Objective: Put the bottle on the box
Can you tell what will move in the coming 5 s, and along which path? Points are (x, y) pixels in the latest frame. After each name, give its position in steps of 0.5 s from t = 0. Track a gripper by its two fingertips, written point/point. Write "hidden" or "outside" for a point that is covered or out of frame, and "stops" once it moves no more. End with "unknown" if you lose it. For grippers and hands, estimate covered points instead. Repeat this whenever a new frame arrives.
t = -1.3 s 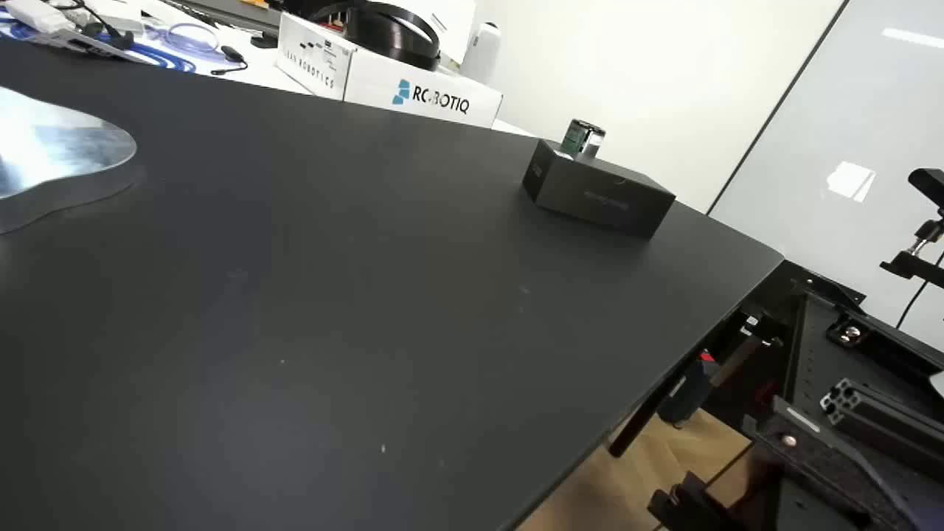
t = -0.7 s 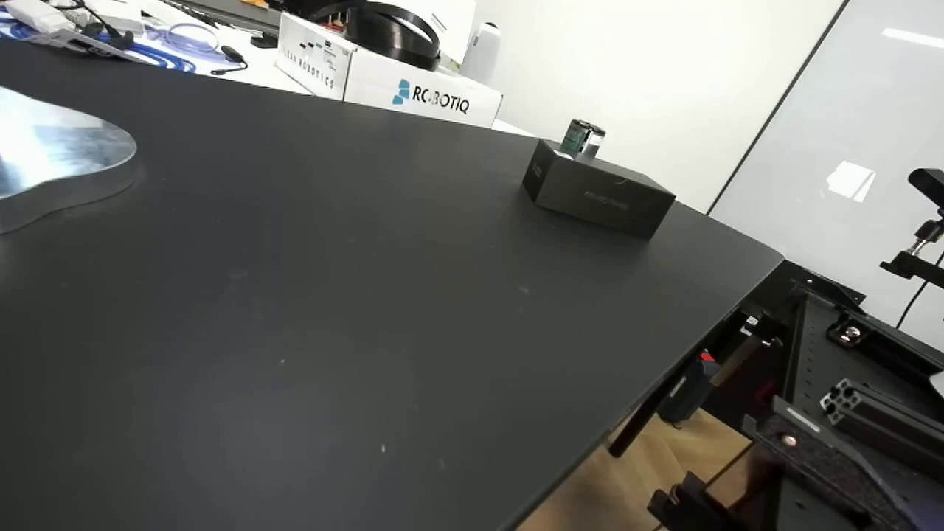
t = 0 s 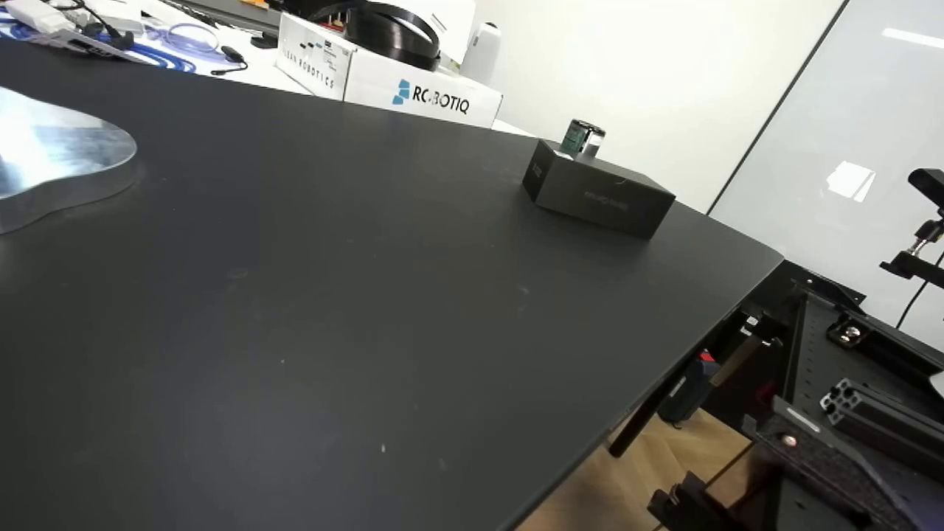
dark green bottle: (577, 155) (577, 155) (577, 155) (577, 155) (577, 155) (577, 155) (578, 156) (579, 158) (596, 139) (620, 109) (638, 92)
black robot gripper: outside (615, 25)/(646, 38) (604, 39)/(638, 54) (583, 64)/(622, 82) (562, 90)/(606, 111) (570, 106)/(614, 126) (573, 117)/(618, 137) (575, 126)/(610, 143) (593, 107)/(624, 123) (618, 76)/(651, 91) (638, 57)/(671, 72)

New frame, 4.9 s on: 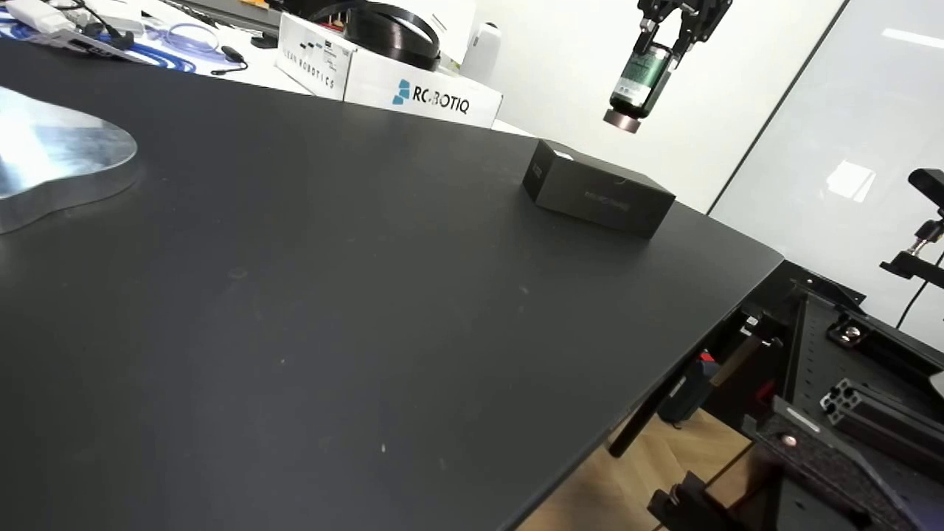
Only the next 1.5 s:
dark green bottle: (637, 87) (640, 104) (642, 121) (645, 137)
black robot gripper: (637, 53)/(671, 68) (640, 67)/(672, 83) (643, 81)/(673, 99) (646, 94)/(674, 114)

